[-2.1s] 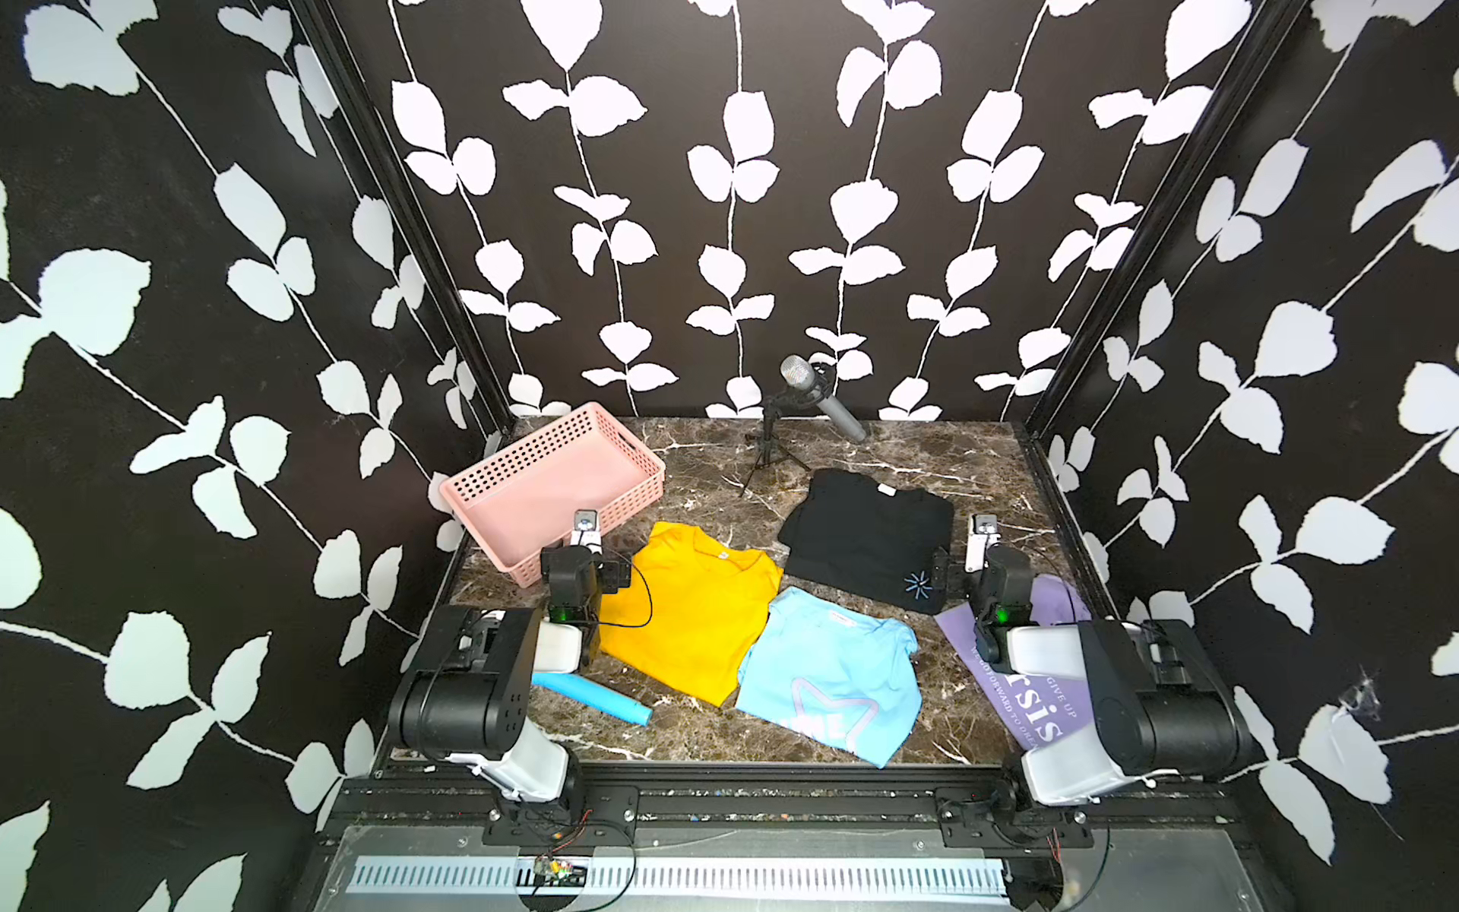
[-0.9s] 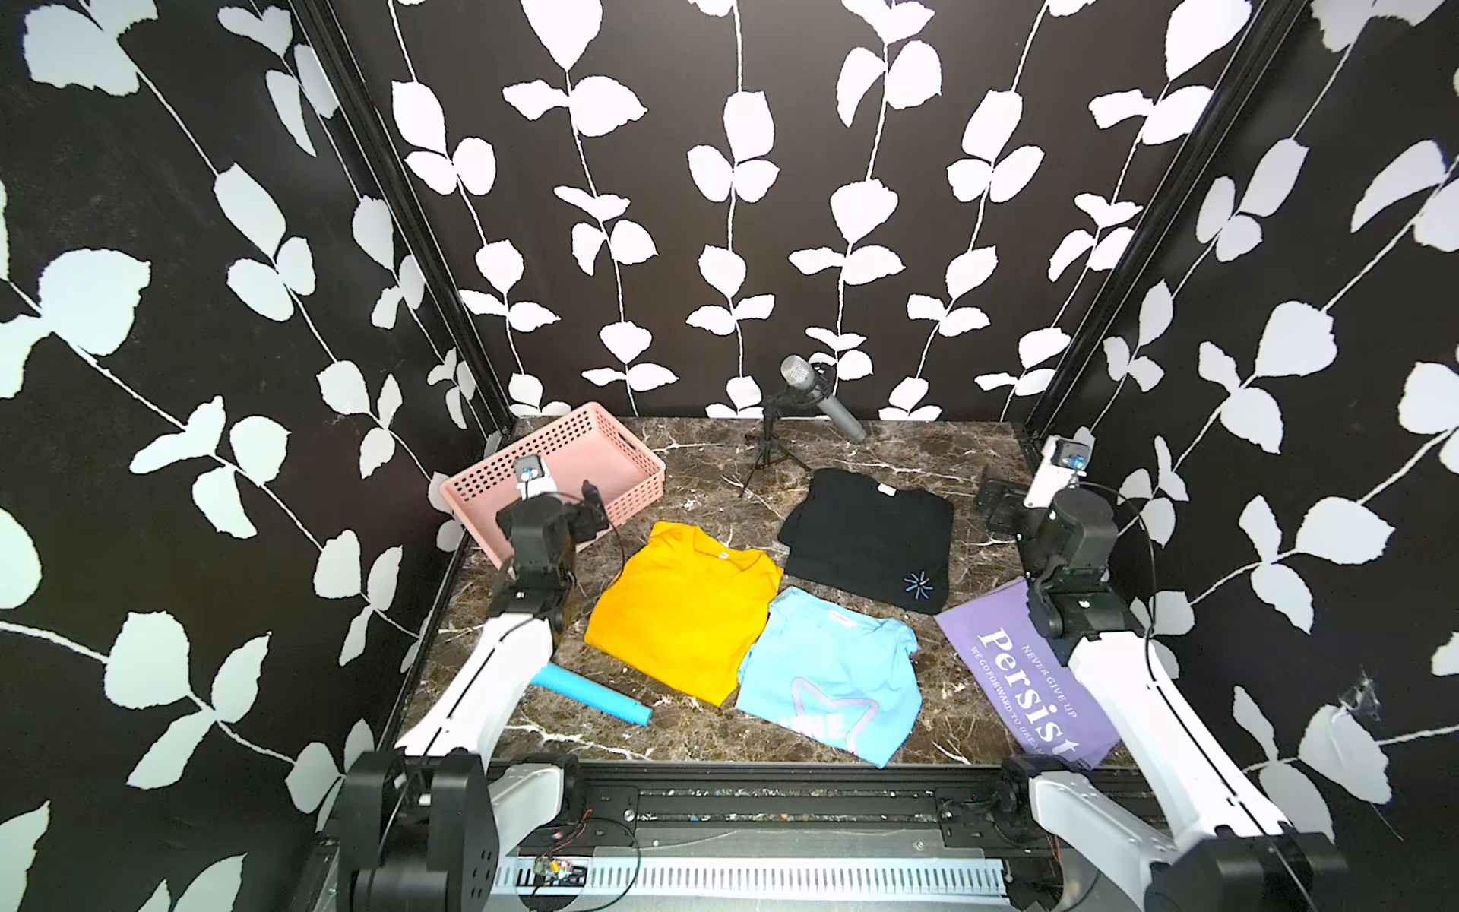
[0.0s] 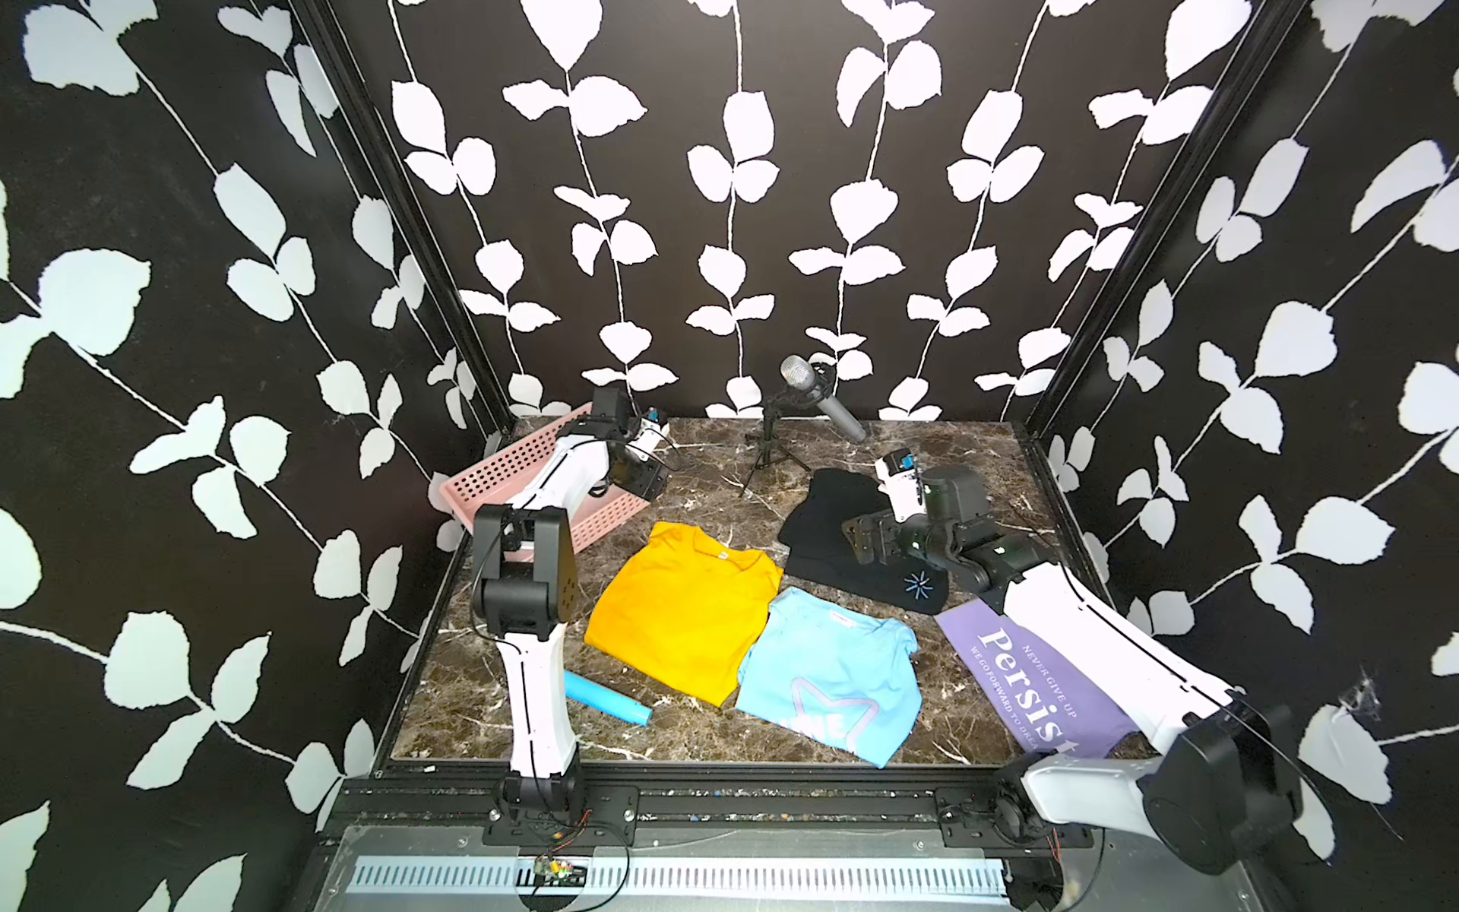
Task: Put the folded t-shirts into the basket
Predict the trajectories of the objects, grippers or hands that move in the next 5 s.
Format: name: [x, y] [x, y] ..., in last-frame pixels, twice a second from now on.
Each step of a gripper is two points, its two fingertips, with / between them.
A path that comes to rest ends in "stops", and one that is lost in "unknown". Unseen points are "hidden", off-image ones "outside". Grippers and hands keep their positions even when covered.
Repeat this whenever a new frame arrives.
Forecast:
pink plastic basket: [549, 490] [562, 489] [620, 470] [662, 460] [673, 463] stops
light blue t-shirt: [830, 675] [830, 675] [830, 675] [830, 675] [830, 675] [830, 675] [832, 675] [845, 674] [861, 674] [877, 673] [880, 673]
robot's left gripper: [636, 475]/[665, 488] [661, 488]/[670, 498] [715, 505]/[715, 511] [733, 504]/[733, 508] [760, 504]/[760, 510] [747, 496]/[748, 524] [710, 477]/[737, 499] [675, 600]/[706, 605] [711, 643]/[741, 641] [690, 594]/[725, 594] [640, 572]/[675, 568]
robot's right gripper: [841, 527]/[889, 513] [842, 544]/[889, 530] [842, 546]/[889, 533] [843, 545]/[890, 532] [844, 548]/[891, 535] [821, 588]/[864, 573] [806, 682]/[843, 669] [849, 669]/[893, 667] [818, 623]/[860, 621] [764, 576]/[801, 575] [758, 584]/[789, 584]

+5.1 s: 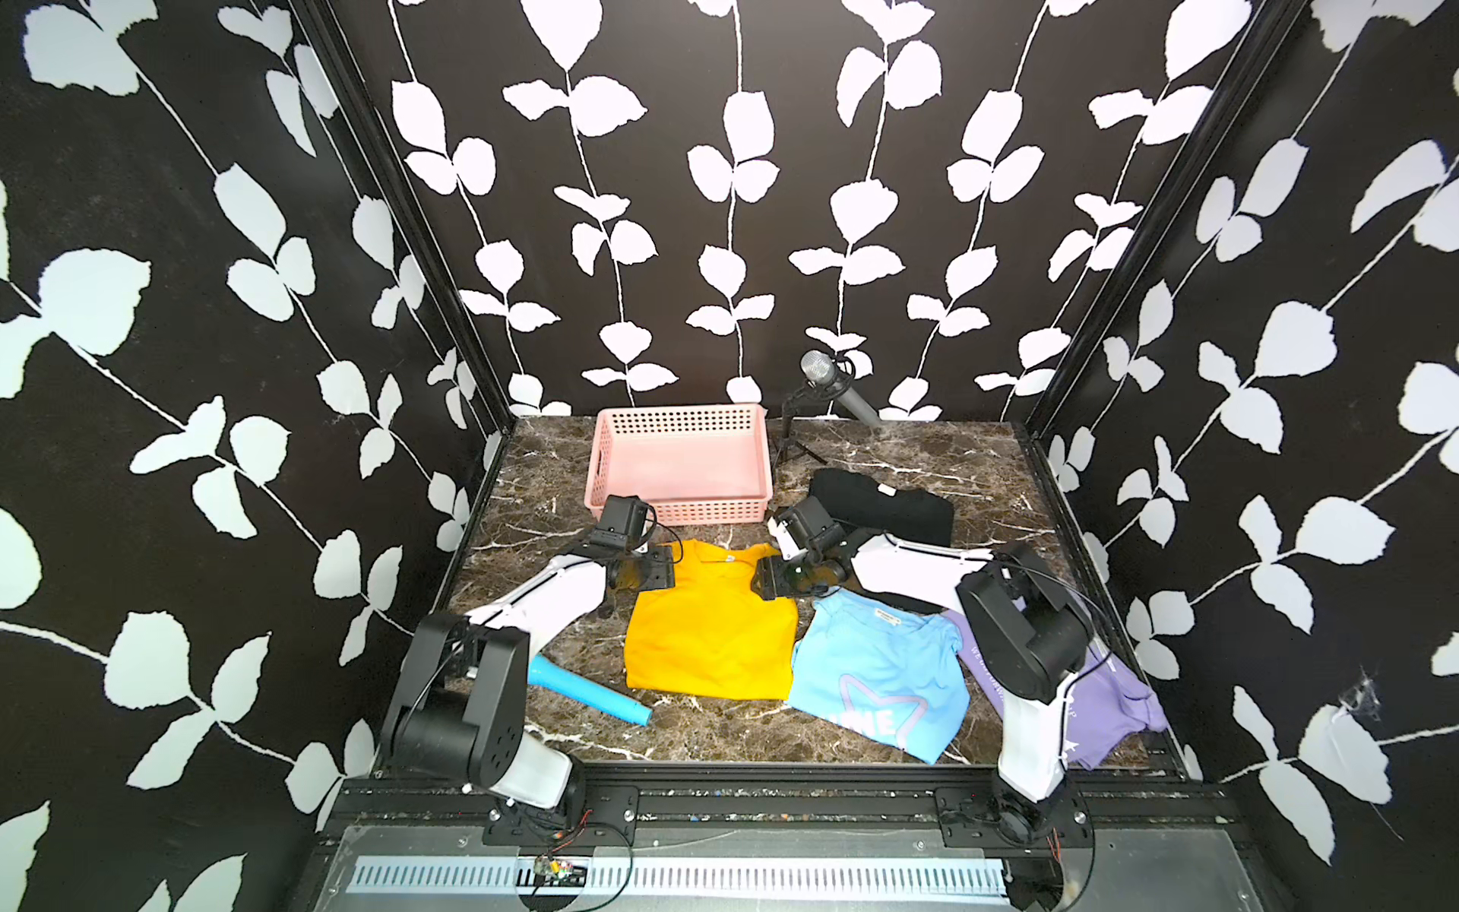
yellow t-shirt: [711, 622] [702, 622] [701, 622] [700, 615] [698, 578] [693, 508] [675, 488] [666, 470] [674, 472] stops
robot's left gripper: [636, 573]/[671, 568] [637, 566]/[669, 561] [648, 564]/[668, 561] [660, 568]/[660, 567] [648, 528]/[648, 528] [624, 472]/[624, 472] [619, 441]/[620, 441] [613, 419]/[614, 419] [625, 420]/[626, 420] [634, 431]/[635, 431] [639, 418]/[639, 418]
robot's right gripper: [751, 588]/[780, 587] [747, 579]/[776, 580] [736, 571]/[759, 571] [739, 572]/[740, 572] [741, 530]/[742, 530] [724, 468]/[725, 468] [705, 446]/[706, 446] [700, 424]/[701, 424] [712, 423]/[714, 423] stops

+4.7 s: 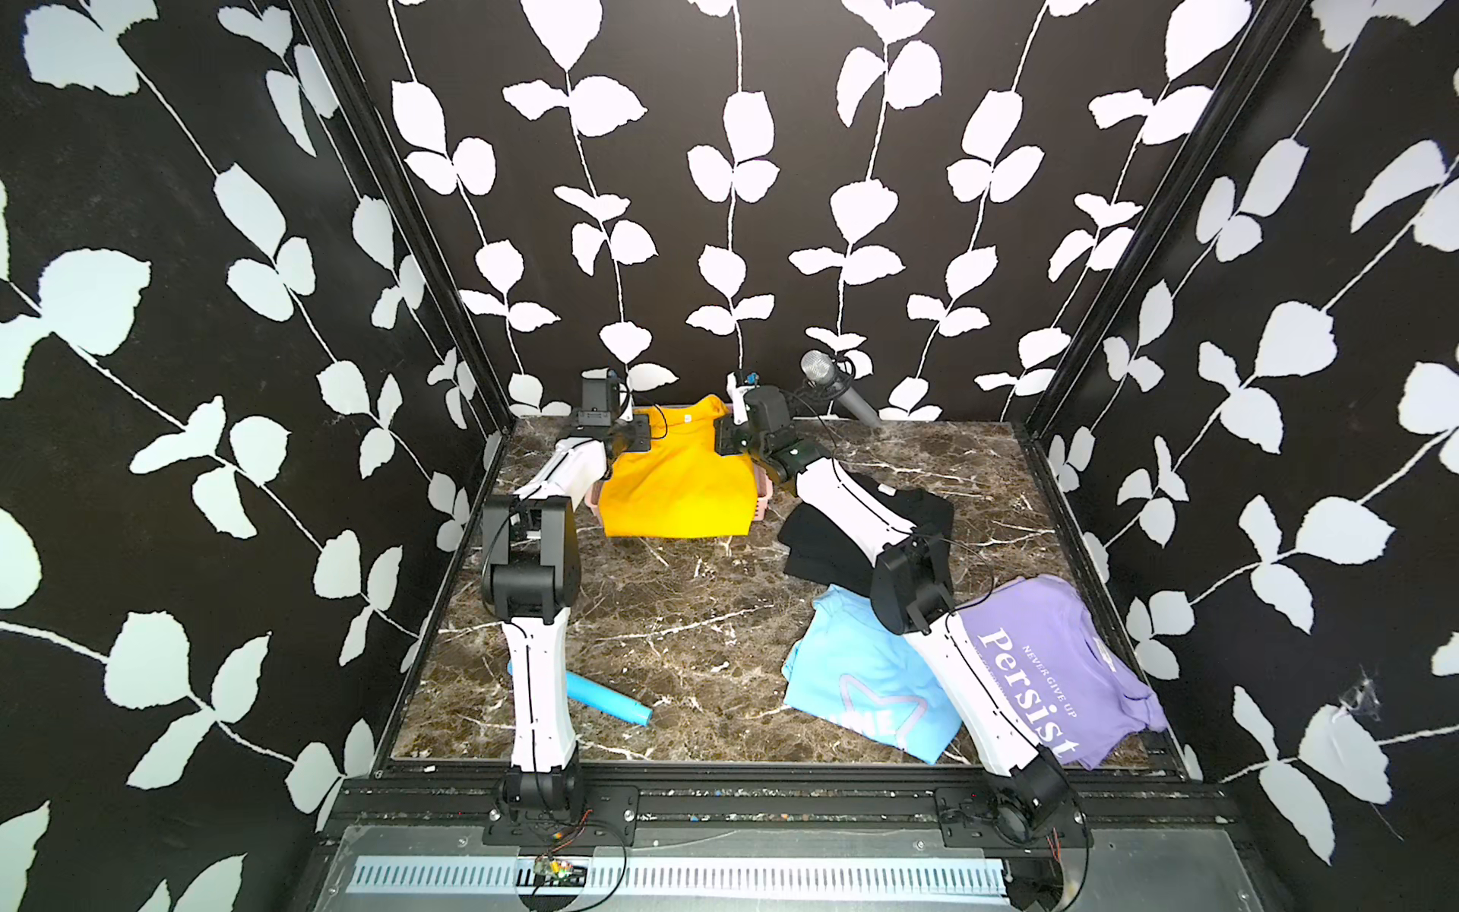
pink plastic basket: [679, 463] [679, 460] [679, 459] [679, 481] [679, 499] stops
yellow t-shirt: [677, 474] [678, 476] [682, 480] [685, 507] [686, 511] [683, 500] stops
robot's left gripper: [636, 428]/[636, 428] [641, 422]/[642, 422] [641, 459]/[642, 459] [637, 491]/[637, 491] [628, 471]/[629, 471] [615, 454]/[615, 454] [610, 442]/[610, 442] [616, 453]/[617, 453] [624, 456]/[625, 456] [633, 466]/[634, 466] [623, 466]/[636, 465]
robot's right gripper: [716, 421]/[718, 421] [720, 419]/[721, 419] [723, 457]/[724, 457] [728, 484]/[729, 484] [731, 475]/[733, 475] [728, 451]/[729, 451] [719, 430]/[721, 430] [716, 453]/[717, 453] [715, 454]/[716, 454] [721, 466]/[722, 466] [721, 457]/[734, 457]

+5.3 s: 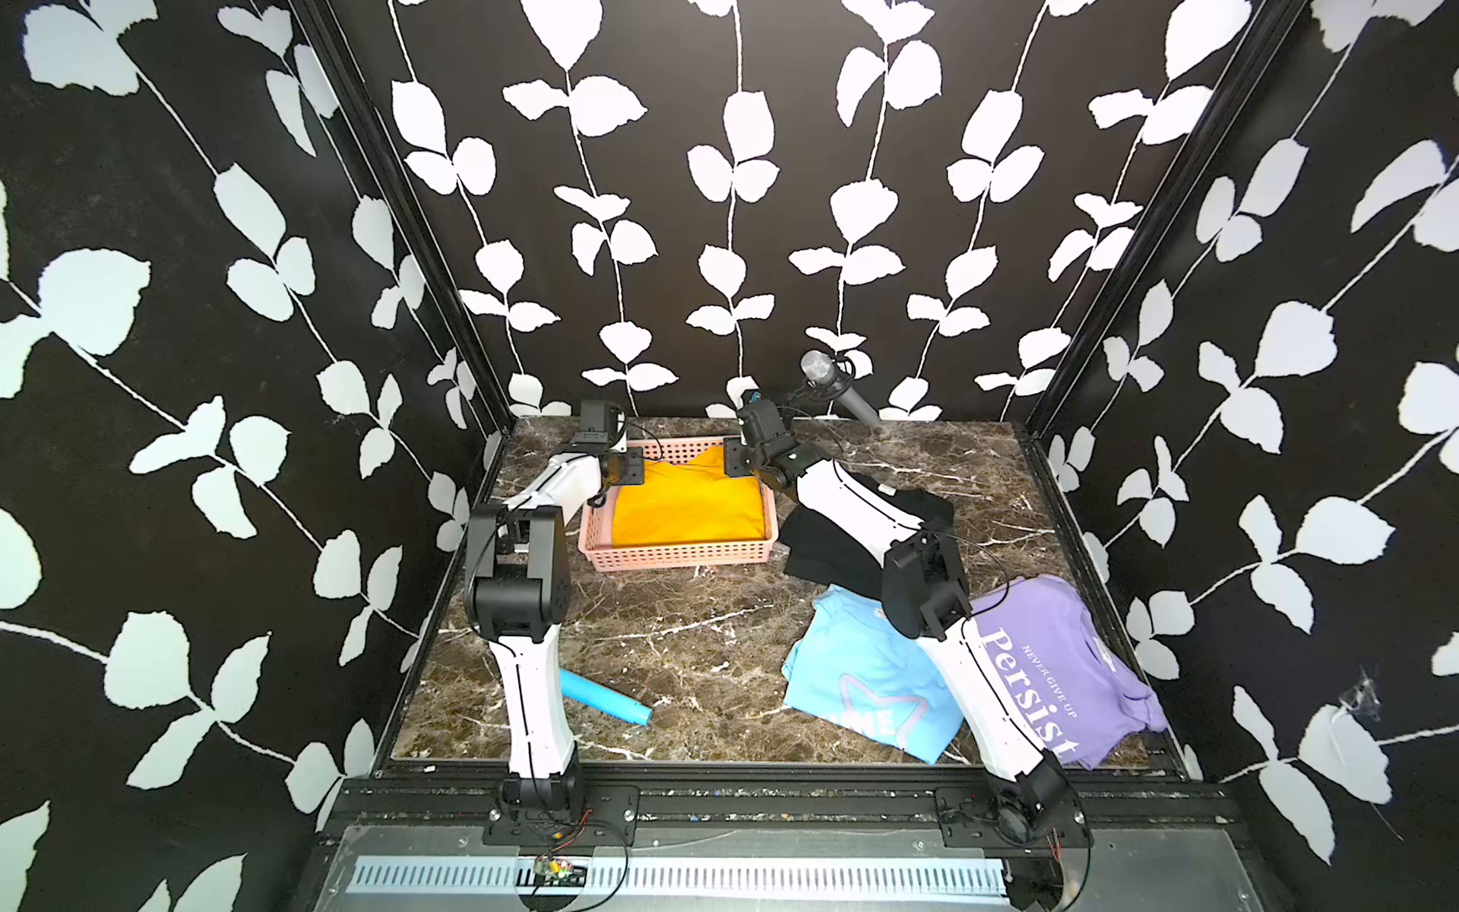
light blue t-shirt: [878, 670] [878, 670] [878, 670] [878, 671] [878, 673] [819, 675] [784, 677] [784, 677] [784, 677] [783, 676] [779, 664]
robot's left gripper: [613, 468]/[638, 467] [622, 459]/[641, 457] [638, 481]/[652, 481] [627, 480]/[651, 486] [626, 449]/[661, 450] [632, 530]/[666, 525] [659, 593]/[692, 589] [688, 630]/[721, 630] [718, 620]/[735, 619] [705, 618]/[731, 618] [692, 641]/[722, 641]
robot's right gripper: [722, 451]/[747, 450] [721, 465]/[750, 461] [753, 506]/[784, 501] [807, 549]/[842, 537] [828, 645]/[862, 634] [731, 675]/[757, 656] [794, 625]/[827, 615] [813, 623]/[848, 613] [798, 618]/[820, 613] stops

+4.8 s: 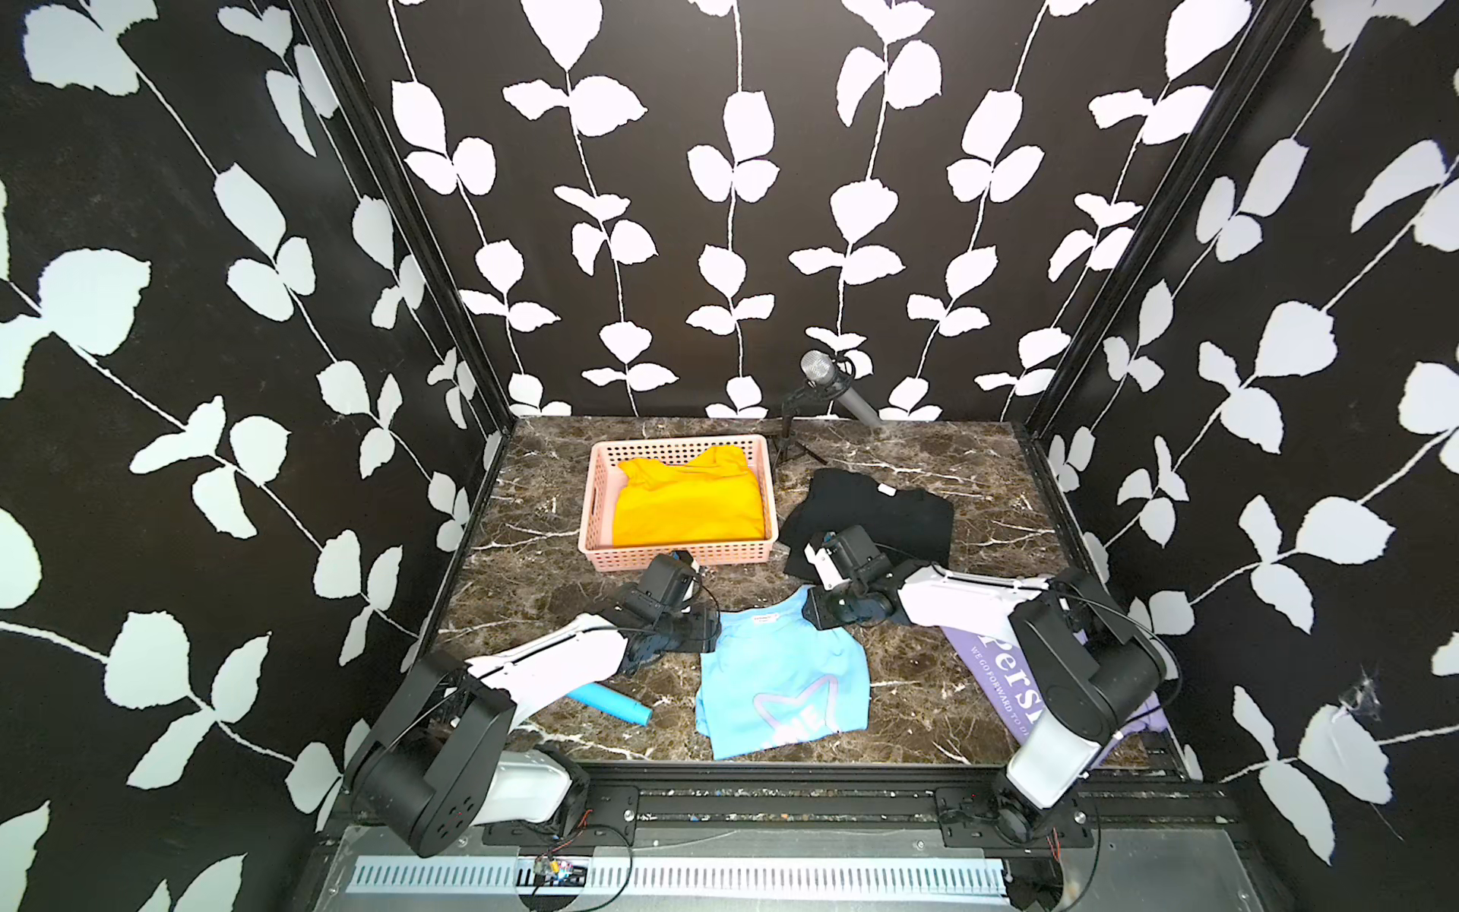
light blue t-shirt: [782, 675] [775, 646] [767, 618] [753, 586] [711, 540] [684, 524] [680, 514] [681, 504] stops
robot's left gripper: [688, 629]/[720, 629] [722, 630]/[732, 630] [727, 606]/[728, 606] [707, 538]/[708, 538] [646, 498]/[648, 498] [619, 488]/[621, 488] [626, 474]/[627, 474] [633, 470]/[634, 470] [636, 481]/[638, 481] [636, 480]/[638, 480] [621, 481]/[643, 482]
robot's right gripper: [804, 614]/[814, 612] [805, 613]/[812, 612] [814, 599]/[816, 598] [784, 535]/[786, 535] [748, 487]/[750, 486] [717, 469]/[719, 469] [709, 454]/[711, 454] [708, 451]/[711, 451] [712, 460]/[714, 460] [717, 461]/[719, 461] [717, 454]/[733, 454]

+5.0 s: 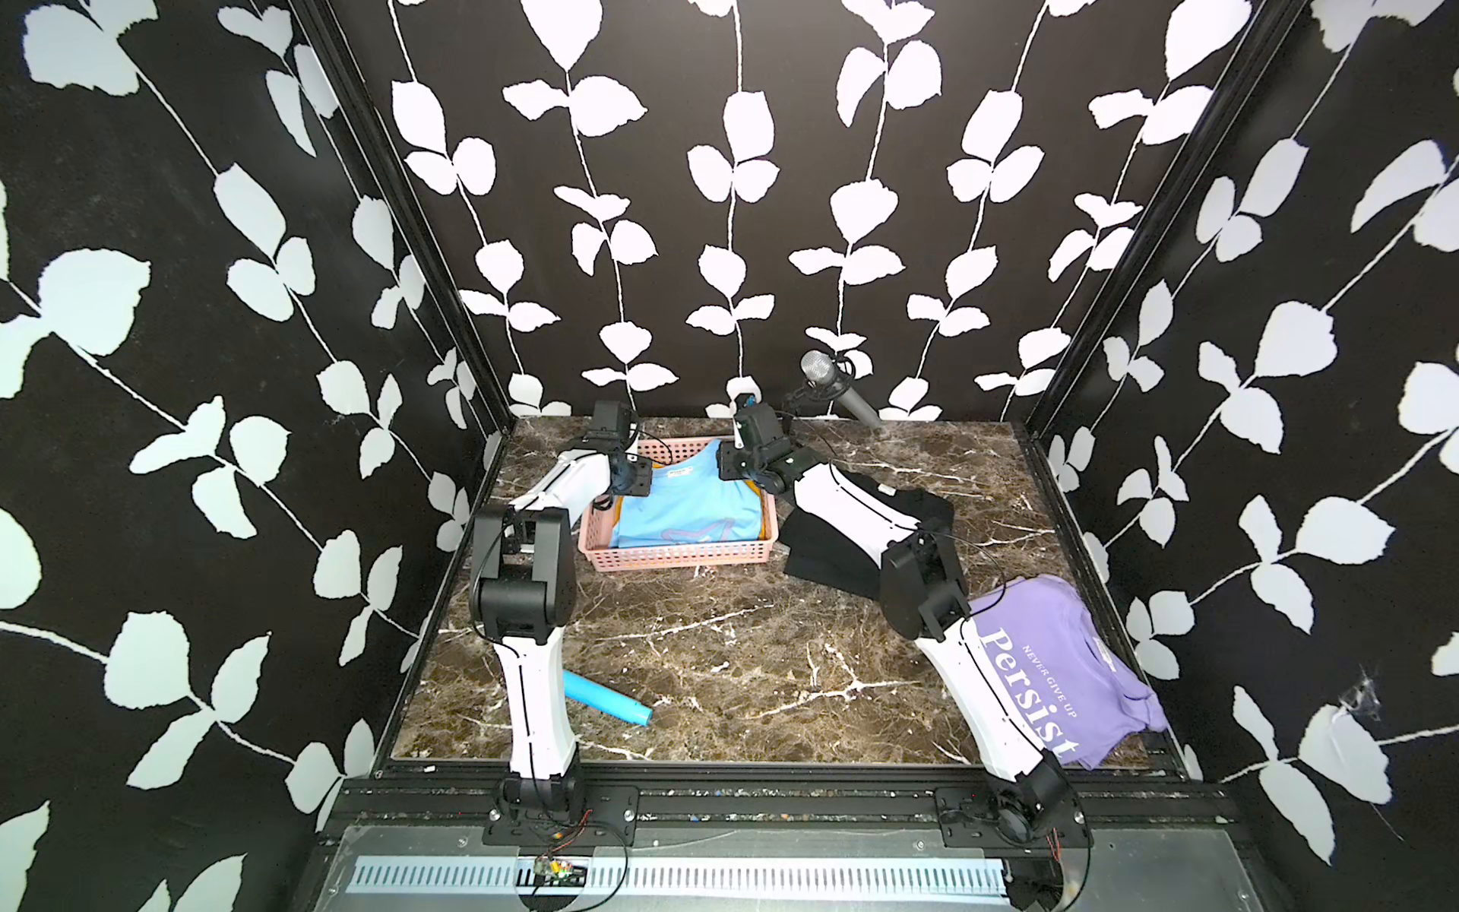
black t-shirt: [869, 540] [869, 540] [869, 540] [869, 540] [869, 543] [865, 560] [855, 593] [845, 625] [847, 634] stops
robot's left gripper: [621, 481]/[643, 482] [608, 467]/[639, 468] [634, 481]/[653, 481] [631, 486]/[658, 485] [653, 487]/[684, 485] [661, 535]/[692, 534] [660, 541]/[691, 540] [698, 568]/[727, 572] [768, 621]/[793, 632] [784, 646]/[808, 660] [768, 593]/[800, 610]
robot's right gripper: [717, 454]/[733, 454] [717, 454]/[741, 453] [739, 485]/[763, 482] [818, 521]/[847, 519] [810, 547]/[836, 545] [810, 594]/[832, 592] [774, 649]/[794, 645] [789, 663]/[809, 660] [857, 617]/[883, 624] [904, 571]/[934, 580] [893, 578]/[923, 584]

